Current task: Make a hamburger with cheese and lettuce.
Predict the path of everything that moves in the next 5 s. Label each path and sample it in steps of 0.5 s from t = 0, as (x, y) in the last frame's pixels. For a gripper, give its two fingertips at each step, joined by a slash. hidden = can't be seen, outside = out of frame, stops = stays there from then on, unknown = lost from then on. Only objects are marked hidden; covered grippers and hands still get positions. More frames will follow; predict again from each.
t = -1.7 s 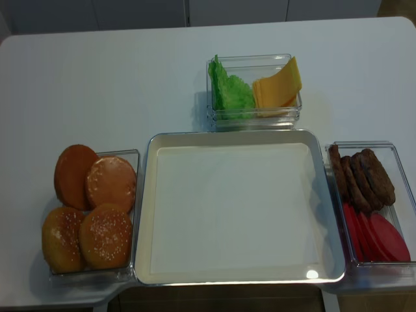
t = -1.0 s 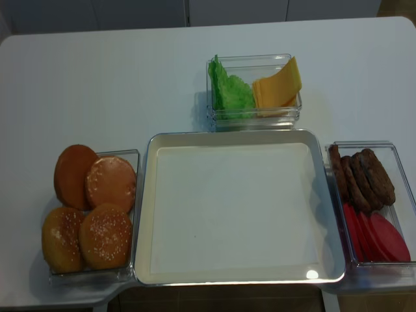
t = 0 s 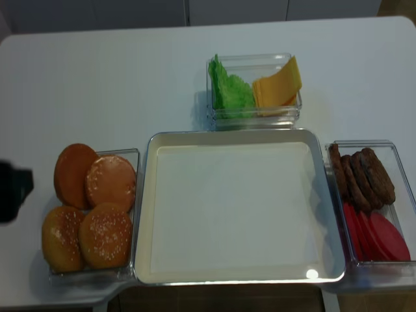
plain bottom bun: (77, 177) (77, 177) (77, 177) (77, 177) (77, 177) (77, 177) (77, 177) (78, 177) (73, 173) (60, 135) (100, 120)
black robot gripper: (31, 189)/(13, 218) (71, 148)/(42, 158) (79, 131)/(48, 132) (75, 147)/(47, 148) (79, 164)/(53, 164) (77, 170)/(57, 170) (77, 172)/(59, 171) (75, 171)/(62, 169) (70, 167)/(57, 165) (55, 130)/(43, 129) (98, 121)/(87, 117)

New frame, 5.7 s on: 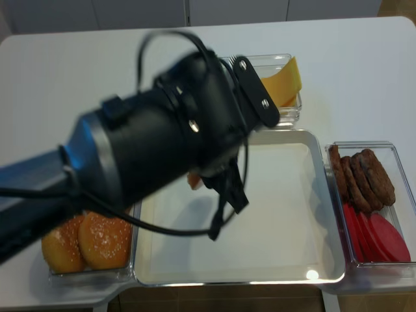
plain bottom bun: (203, 166) hidden hidden hidden hidden hidden hidden hidden (231, 208) stops
black robot gripper: (209, 177)/(202, 168) (216, 184)/(210, 180) (222, 191)/(219, 193) (228, 197)/(226, 203) (228, 198)/(227, 205) (231, 200)/(229, 208) (234, 201)/(232, 217) (244, 197)/(234, 217) (242, 174)/(222, 183) (161, 99)/(141, 97) (84, 121)/(67, 123)

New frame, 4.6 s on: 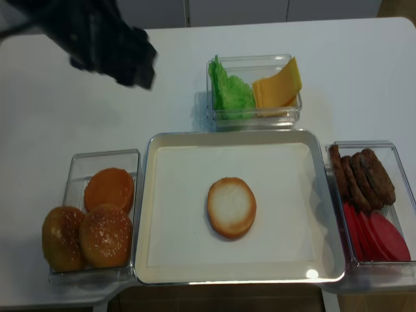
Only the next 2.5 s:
black robot gripper: (150, 88)/(130, 85) (75, 126)/(59, 128) (14, 209)/(5, 216) outside outside outside

